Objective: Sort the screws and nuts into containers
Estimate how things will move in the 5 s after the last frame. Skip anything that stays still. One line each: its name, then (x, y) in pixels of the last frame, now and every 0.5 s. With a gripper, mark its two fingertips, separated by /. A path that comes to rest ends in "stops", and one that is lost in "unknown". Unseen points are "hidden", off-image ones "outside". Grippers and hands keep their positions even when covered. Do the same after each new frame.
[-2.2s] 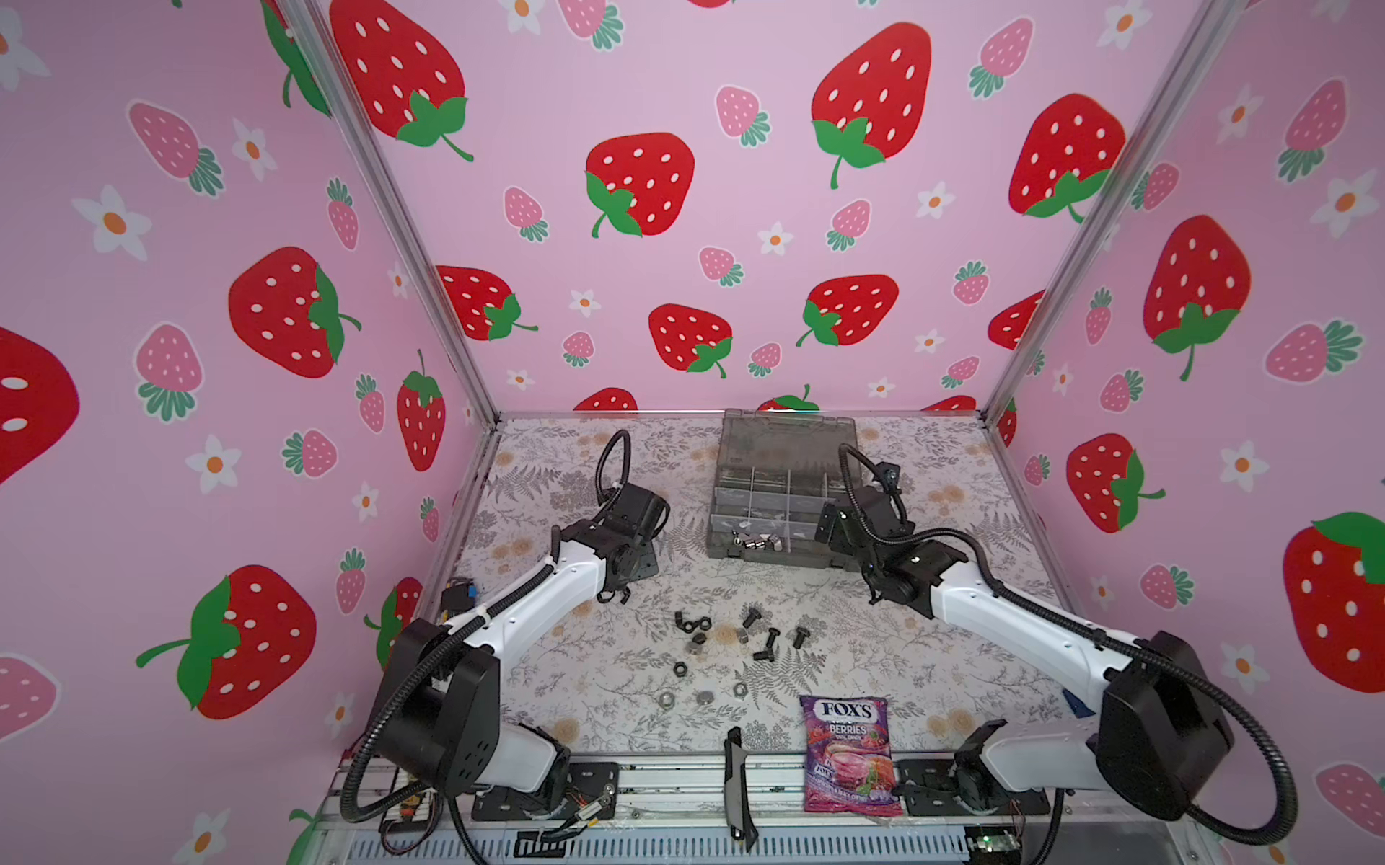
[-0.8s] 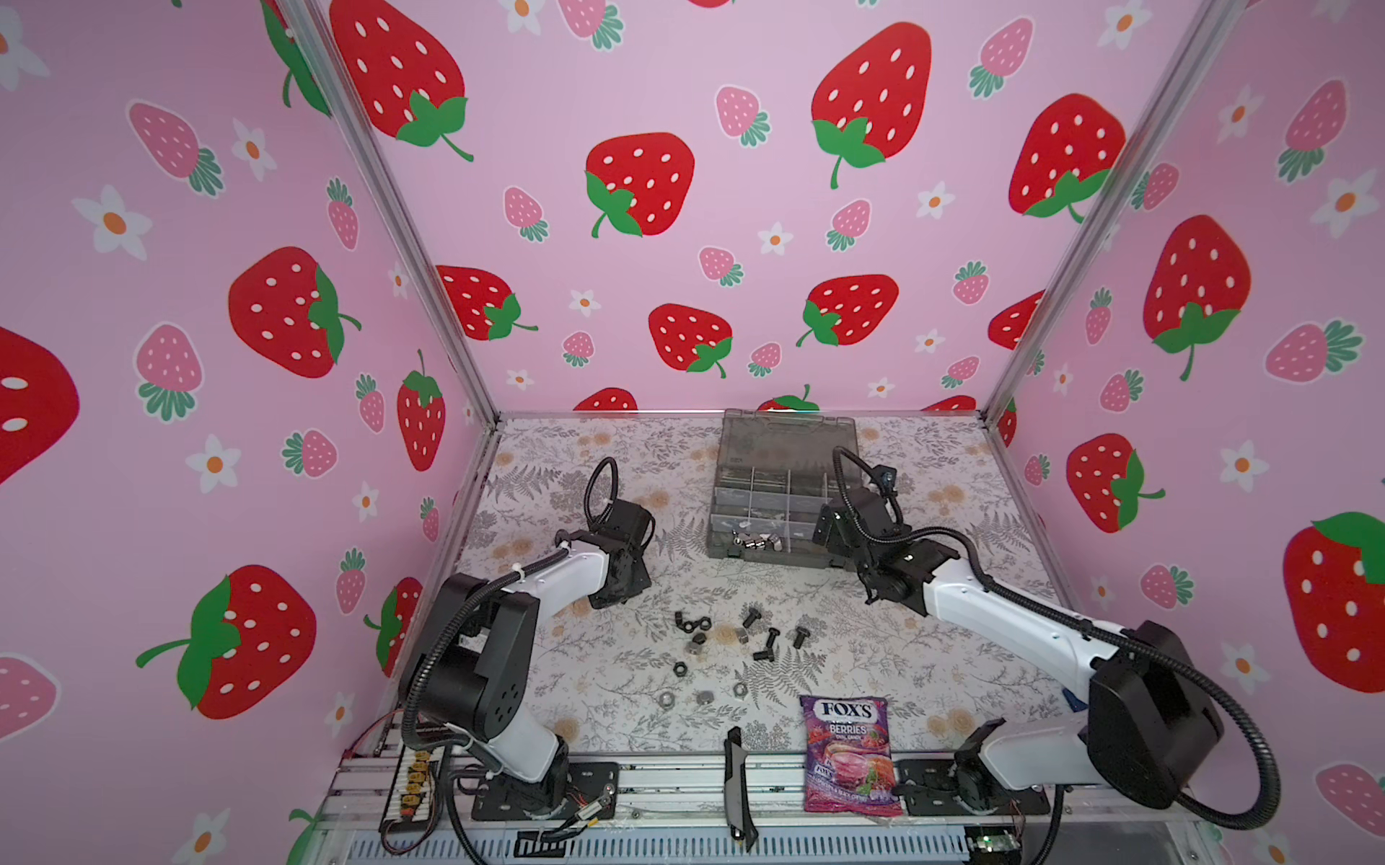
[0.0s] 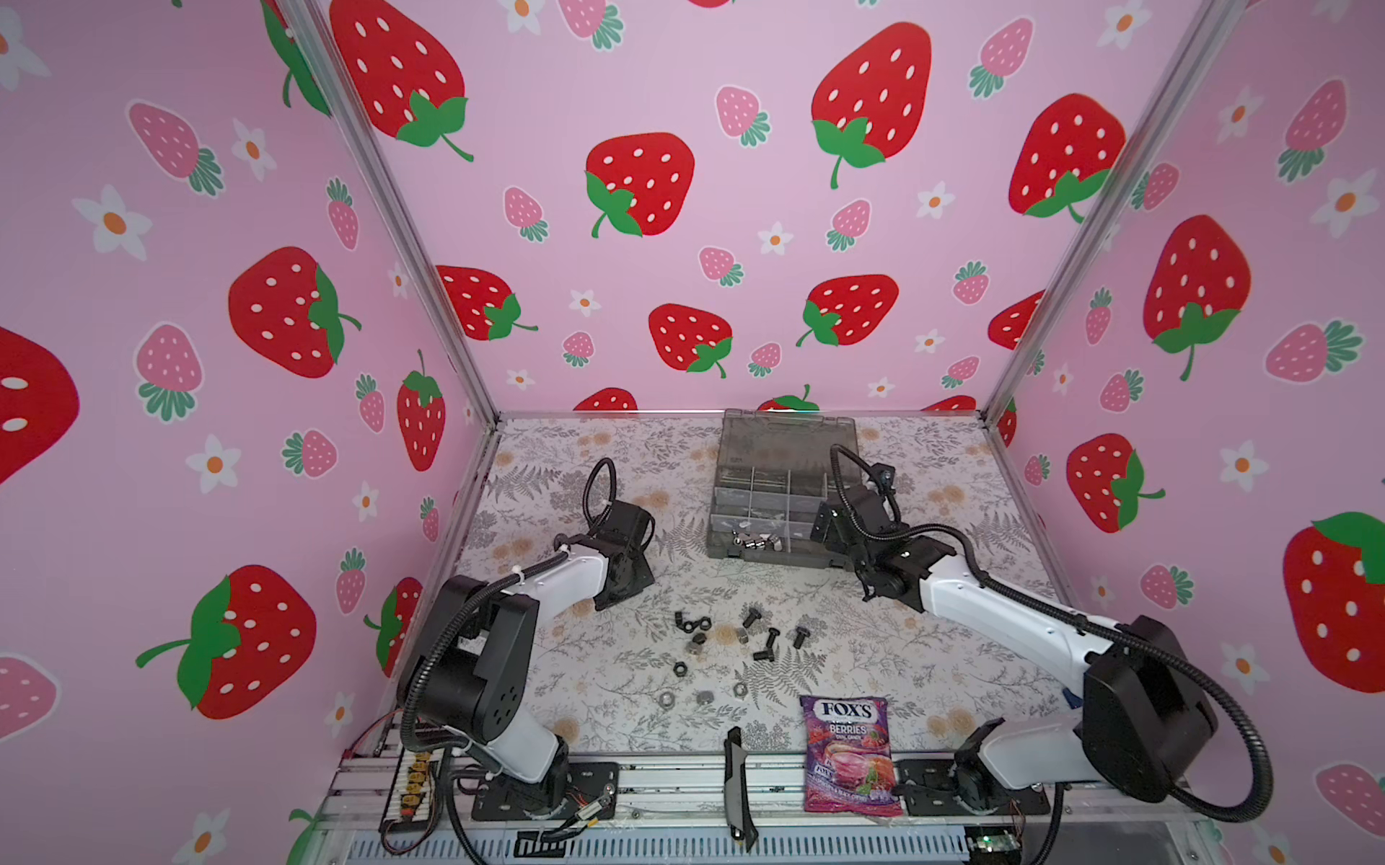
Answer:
robot's left gripper: (625, 584)/(629, 583) (625, 582)/(628, 580) (654, 535)/(657, 534) (713, 489)/(716, 488) (740, 484)/(743, 484) (739, 492)/(742, 491) (733, 497)/(743, 495) (725, 482)/(743, 478) (623, 502)/(674, 493) (602, 531)/(650, 542) (613, 534)/(652, 549)

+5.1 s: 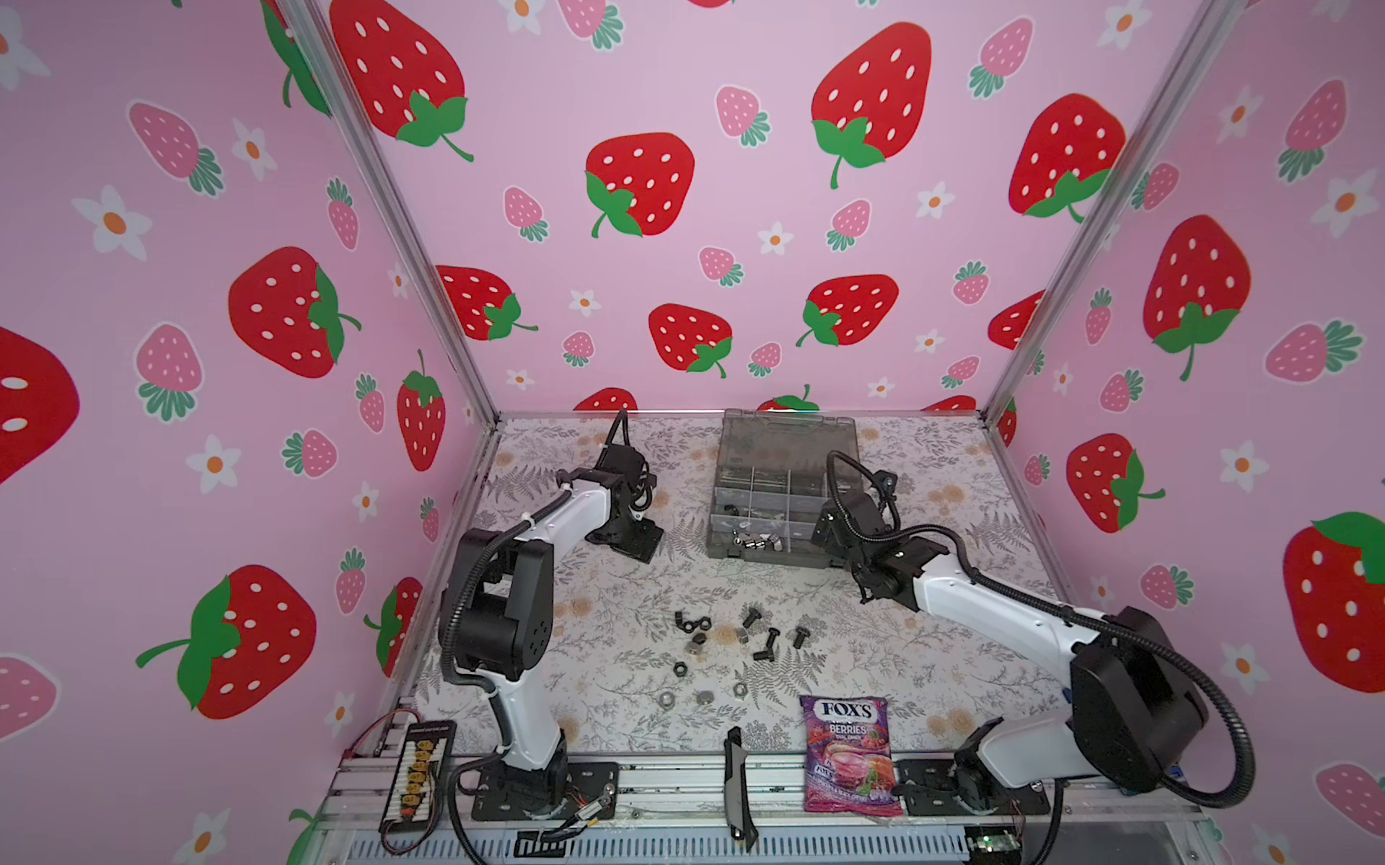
robot's left gripper: (615, 539)/(650, 553) (620, 549)/(642, 558) (626, 547)/(640, 553) (630, 548)/(636, 550) (636, 551)/(638, 551) (693, 508)/(695, 509) (732, 491)/(734, 491) (725, 494)/(738, 494) (701, 473)/(727, 472) (632, 546)/(685, 536) (640, 602)/(688, 595)
robot's right gripper: (830, 515)/(879, 536) (829, 517)/(879, 538) (829, 517)/(878, 538) (829, 517)/(878, 538) (829, 517)/(878, 538) (831, 517)/(880, 539) (840, 518)/(889, 542) (841, 520)/(891, 543) (834, 527)/(886, 546) (817, 555)/(871, 567) (814, 560)/(868, 571)

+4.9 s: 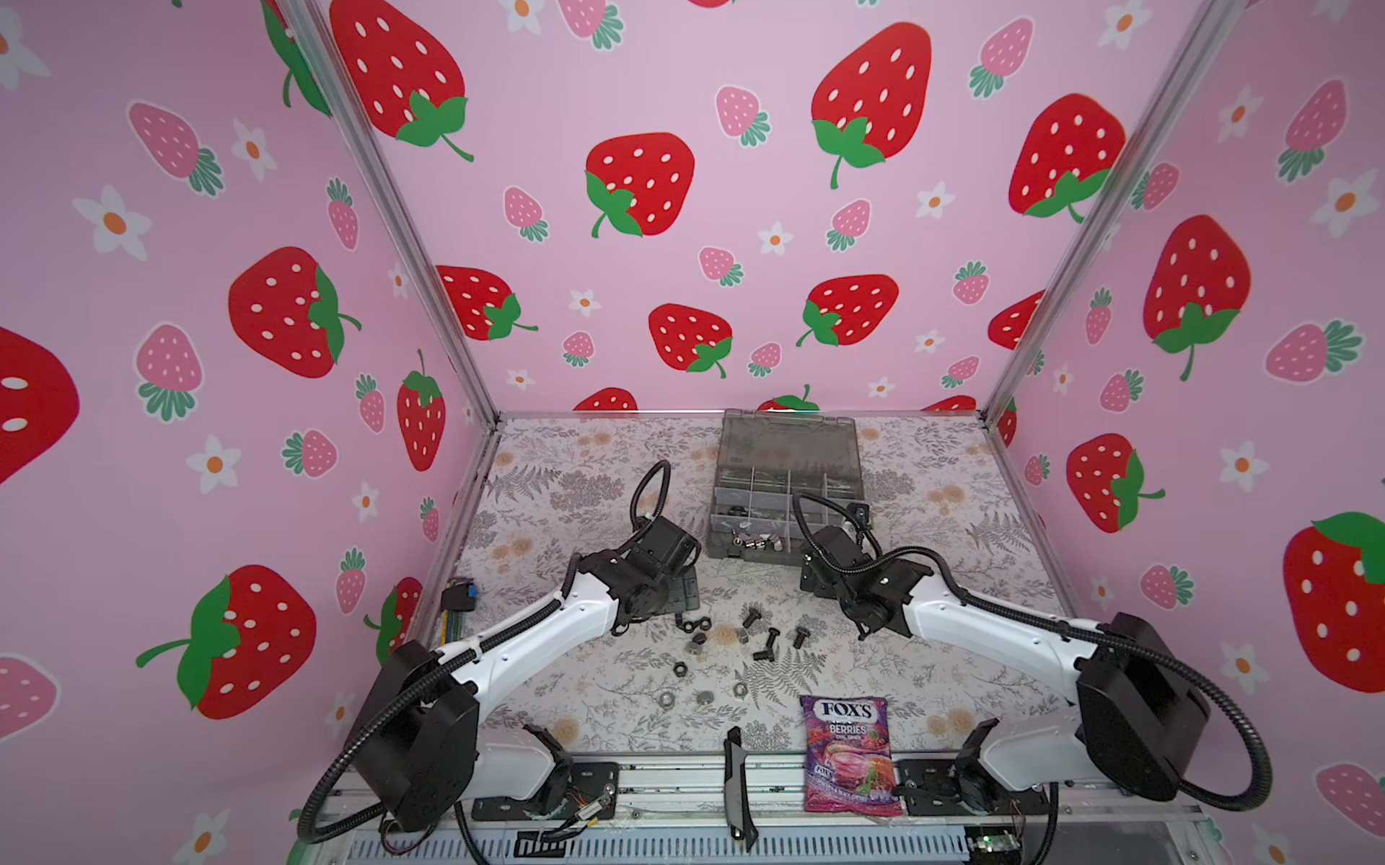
robot's left gripper: (635, 597)/(686, 589) (668, 614)/(692, 611) (675, 626)/(692, 625) (679, 624)/(693, 623) (678, 622)/(691, 621) (683, 617)/(690, 616) (680, 623)/(686, 623) (677, 626)/(682, 625) (675, 626)/(680, 625) (695, 548)/(699, 547) (721, 495)/(723, 495)

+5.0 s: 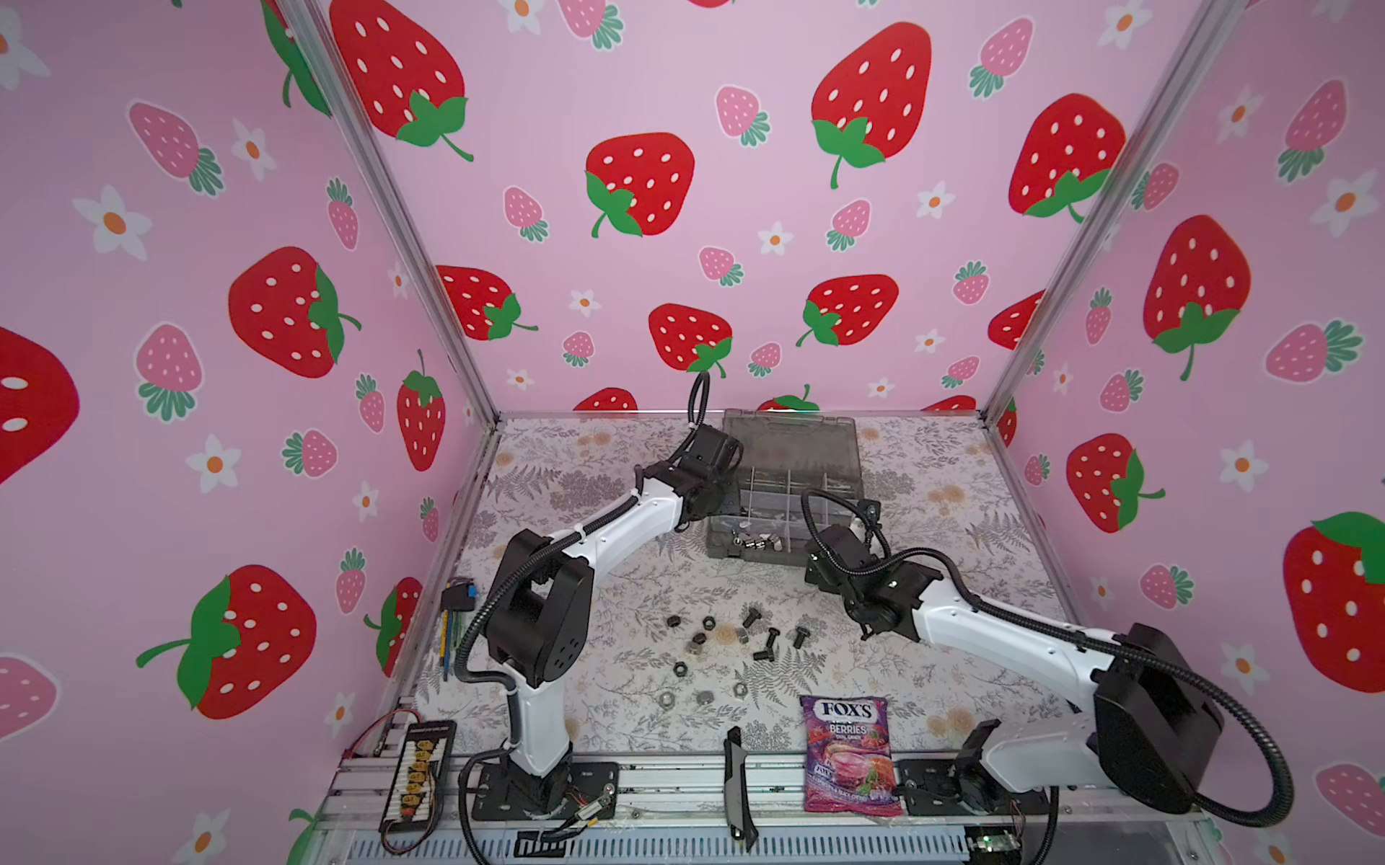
robot's left gripper: (721, 495)/(723, 495) (731, 493)/(733, 493) (725, 494)/(740, 494) (703, 489)/(734, 486) (639, 521)/(689, 506) (597, 562)/(645, 538) stops
robot's right gripper: (822, 550)/(875, 565) (822, 550)/(875, 565) (825, 557)/(879, 571) (817, 598)/(861, 607) (800, 632)/(831, 635) (796, 641)/(822, 642) (802, 641)/(814, 641) (804, 624)/(809, 624) (832, 545)/(838, 546) (845, 540)/(851, 541) (850, 549)/(855, 550)

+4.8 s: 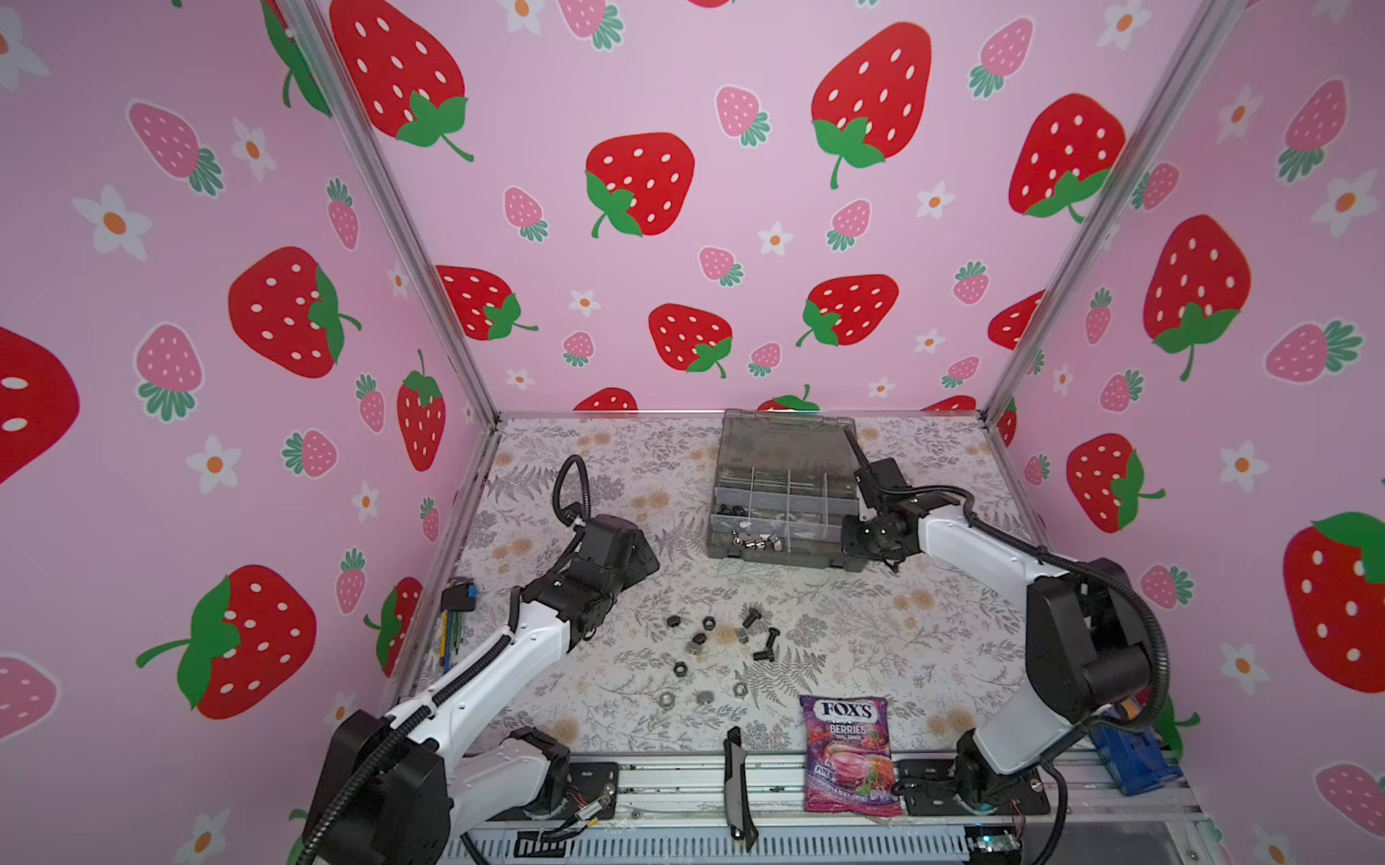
robot's right gripper: (851, 546)/(856, 547) (848, 546)/(858, 548) (849, 531)/(866, 534) (786, 589)/(810, 586) (765, 639)/(803, 631) (758, 647)/(799, 635) (762, 658)/(801, 643) (771, 663)/(792, 654) (774, 671)/(791, 663) (781, 666)/(786, 664) (804, 596)/(809, 596)

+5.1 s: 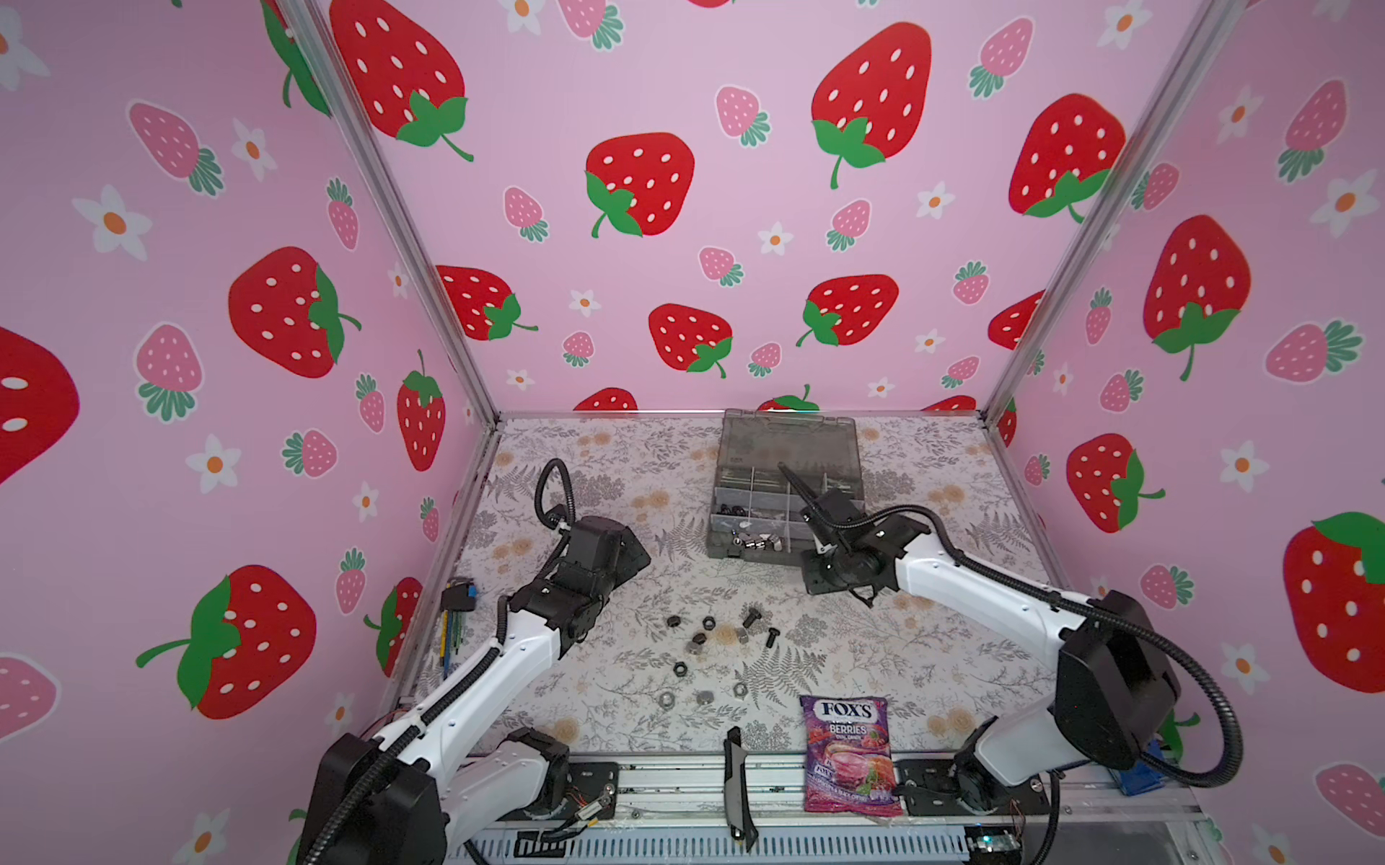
robot's right gripper: (815, 575)/(820, 574) (839, 538)/(844, 538) (840, 539)/(845, 539) (833, 545)/(850, 544) (813, 535)/(835, 533) (753, 605)/(776, 600) (744, 623)/(764, 619) (728, 613)/(747, 608) (730, 615)/(755, 605) (733, 623)/(759, 613) (744, 630)/(760, 623)

